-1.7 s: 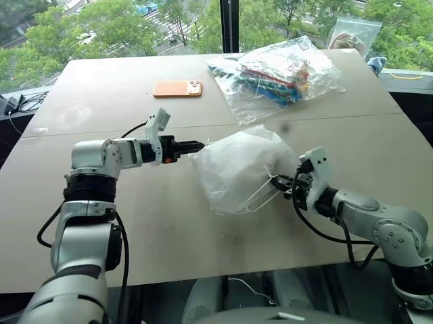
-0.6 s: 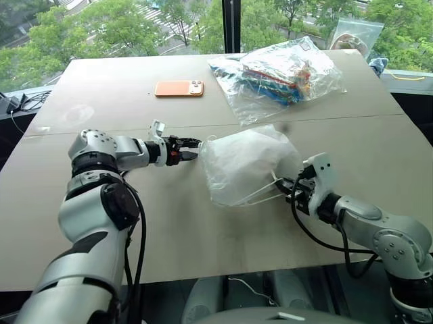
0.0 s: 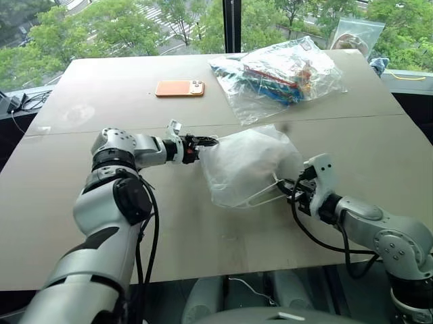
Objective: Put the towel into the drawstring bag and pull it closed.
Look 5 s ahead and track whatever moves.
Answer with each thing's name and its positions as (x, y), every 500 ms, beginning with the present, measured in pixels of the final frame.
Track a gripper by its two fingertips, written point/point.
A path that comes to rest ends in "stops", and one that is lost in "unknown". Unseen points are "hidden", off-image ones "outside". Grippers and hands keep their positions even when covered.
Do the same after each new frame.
white drawstring bag: (248, 165) (248, 160) (251, 159) (254, 164) (254, 167) (254, 167) (258, 164) (262, 161) stops
left gripper: (219, 142)/(213, 151) (213, 135)/(209, 140) (219, 142)/(216, 146) (221, 154)/(219, 158) (214, 152)/(212, 156) (205, 144)/(204, 148) (200, 134)/(199, 138) (200, 136)/(198, 143) (201, 160)/(198, 171) (210, 179)/(205, 187) (207, 180)/(206, 183)
right gripper: (278, 180)/(277, 184) (281, 180)/(280, 183) (286, 177)/(284, 180) (296, 178)/(294, 181) (302, 178)/(300, 181) (304, 176)/(302, 179) (319, 165)/(318, 168) (336, 152)/(335, 156) (329, 156)/(328, 159) stops

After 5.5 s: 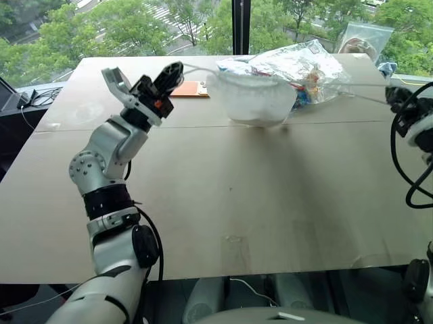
white drawstring bag: (254, 98) (318, 135) (336, 157) (324, 156) (317, 146) (314, 138) (321, 144) (321, 146) (294, 140) (279, 144) (278, 136)
left gripper: (181, 63)/(183, 67) (147, 36)/(150, 41) (203, 110)/(204, 113) (243, 151)/(243, 153) (250, 154)/(250, 156) (276, 168)/(275, 170) (265, 155)/(264, 156) (259, 145)/(258, 147) (235, 152)/(235, 154) (247, 160)/(247, 162) (257, 142)/(257, 144)
right gripper: (387, 86)/(386, 90) outside (360, 24)/(359, 28) (346, 10)/(345, 14) outside outside (373, 2)/(373, 5) (368, 97)/(368, 100) (306, 155)/(306, 158) (285, 187)/(285, 189) (306, 192)/(306, 195)

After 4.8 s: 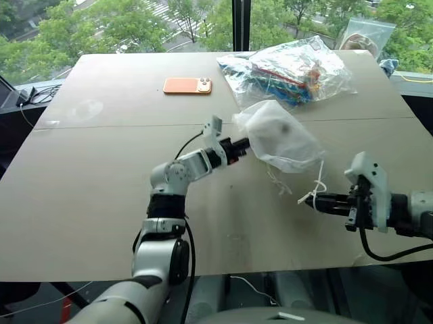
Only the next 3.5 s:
white drawstring bag: (279, 136) (277, 135) (275, 134) (272, 128) (268, 100) (263, 97) (251, 122) (244, 144)
left gripper: (258, 138)/(258, 141) (256, 147)/(256, 149) (254, 155)/(253, 157) (247, 149)/(246, 151) (220, 86)/(220, 89) (203, 69)/(204, 72) (199, 111)/(200, 114) (200, 157)/(200, 160)
right gripper: (304, 198)/(304, 201) (309, 182)/(309, 185) (314, 166)/(314, 168) (330, 145)/(329, 147) (390, 104)/(390, 108) (403, 95)/(403, 98) (367, 128)/(366, 132) (327, 173)/(327, 177)

